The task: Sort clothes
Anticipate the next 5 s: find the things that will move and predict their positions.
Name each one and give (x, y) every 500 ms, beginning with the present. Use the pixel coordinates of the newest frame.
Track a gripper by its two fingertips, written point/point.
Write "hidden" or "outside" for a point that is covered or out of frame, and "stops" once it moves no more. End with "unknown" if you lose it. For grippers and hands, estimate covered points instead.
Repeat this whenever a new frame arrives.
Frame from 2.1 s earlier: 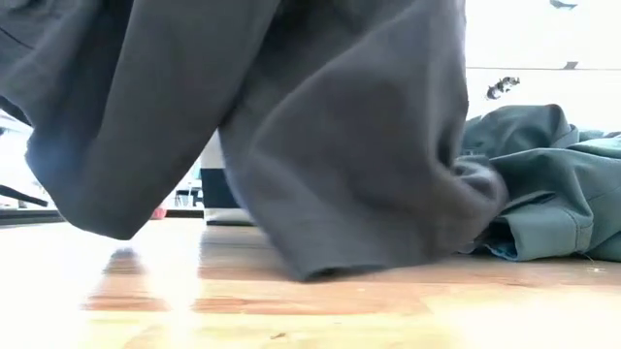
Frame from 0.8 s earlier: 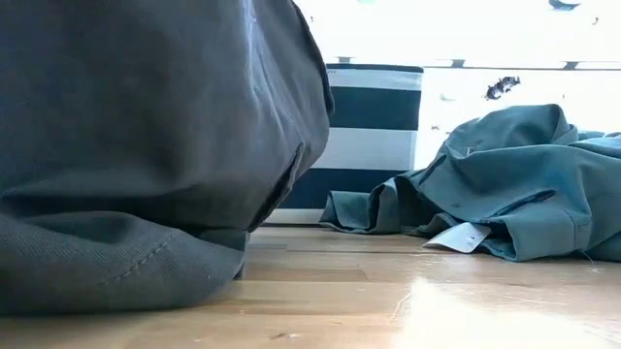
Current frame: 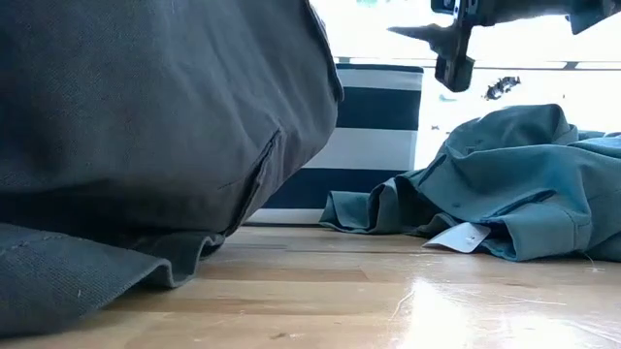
dark gray cargo shorts: (136, 121) (136, 121) (136, 121) (132, 113) (114, 104) (97, 95) (113, 111) (151, 120) (107, 87) (97, 73) (105, 44)
right gripper: (387, 29)/(398, 0) (365, 86)/(362, 57) (332, 114)/(332, 82) (320, 41)/(321, 26) (296, 13)/(300, 6) outside outside outside outside outside (312, 17)/(325, 0)

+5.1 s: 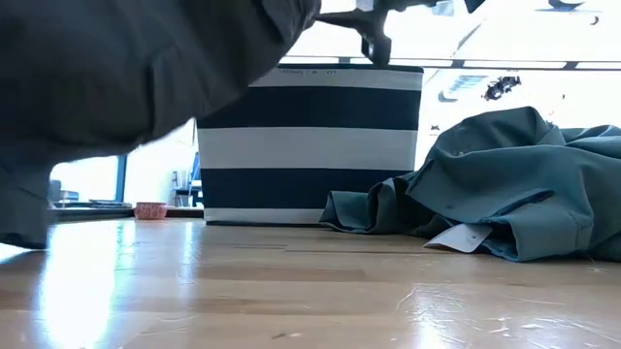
dark gray cargo shorts: (107, 39) (97, 10) (89, 6) (91, 7) (92, 5) (68, 2) (73, 24) (228, 48) (238, 38) hidden (223, 53)

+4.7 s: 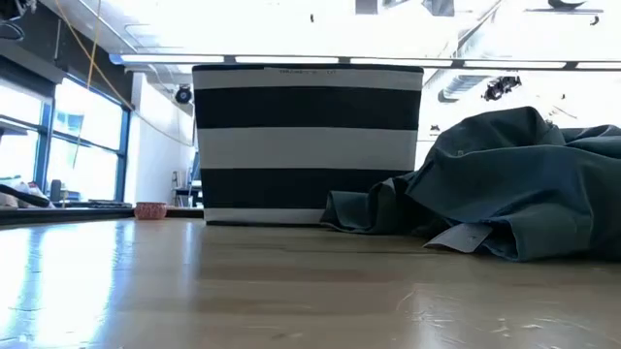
dark gray cargo shorts: hidden (223, 53) (247, 83) (272, 113) (284, 158) (281, 199) (281, 199) (281, 199) (264, 174) (222, 114) (204, 78)

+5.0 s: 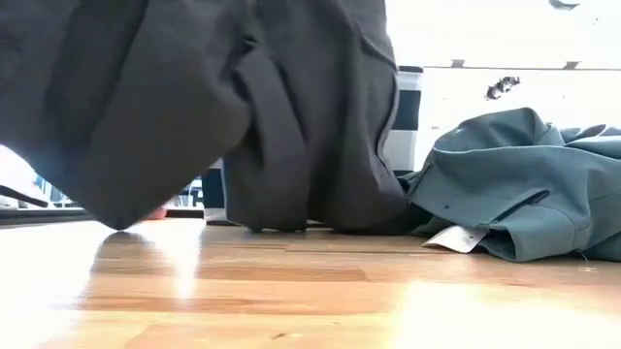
dark gray cargo shorts: (204, 78) (223, 78) (238, 73) (234, 81) (245, 79) (240, 81) (242, 75) (253, 58) (268, 42) (283, 27) (282, 19)

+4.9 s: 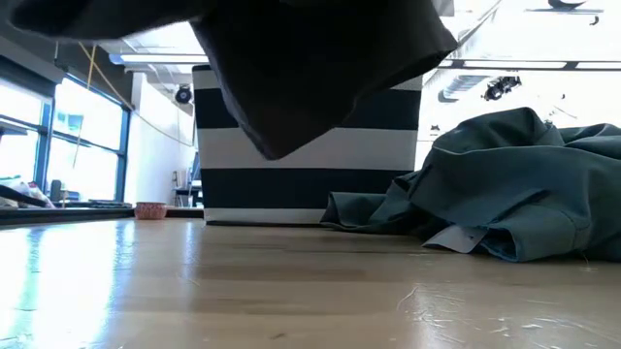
dark gray cargo shorts: (281, 19) (286, 19) (320, 19) (258, 23) (195, 27) (179, 47) (167, 84) (170, 111) (199, 131) (160, 131) (160, 144)
right gripper: outside outside outside outside outside outside outside outside outside (291, 73)/(283, 66) (288, 121)/(280, 115)

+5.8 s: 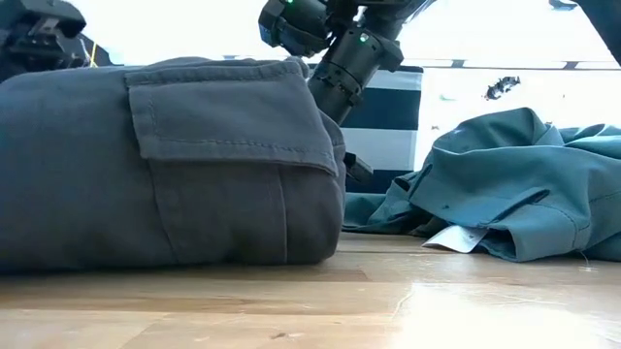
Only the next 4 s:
dark gray cargo shorts: (160, 165) (160, 165) (167, 165) (167, 167) (171, 170) (171, 171) (155, 169) (178, 173) (228, 136)
left gripper: (87, 194)/(102, 194) (78, 194)/(102, 194) (53, 189)/(97, 189) (44, 179)/(92, 174) (40, 204)/(85, 161) (39, 216)/(82, 161) (42, 215)/(71, 179) (53, 170)/(68, 155) (68, 78)/(78, 58)
right gripper: (283, 199)/(274, 194) (283, 199)/(274, 194) (296, 199)/(262, 184) (281, 160)/(247, 136) (302, 127)/(270, 100) (319, 117)/(289, 88) (329, 114)/(299, 87) (344, 72)/(318, 46) (361, 17)/(340, 0)

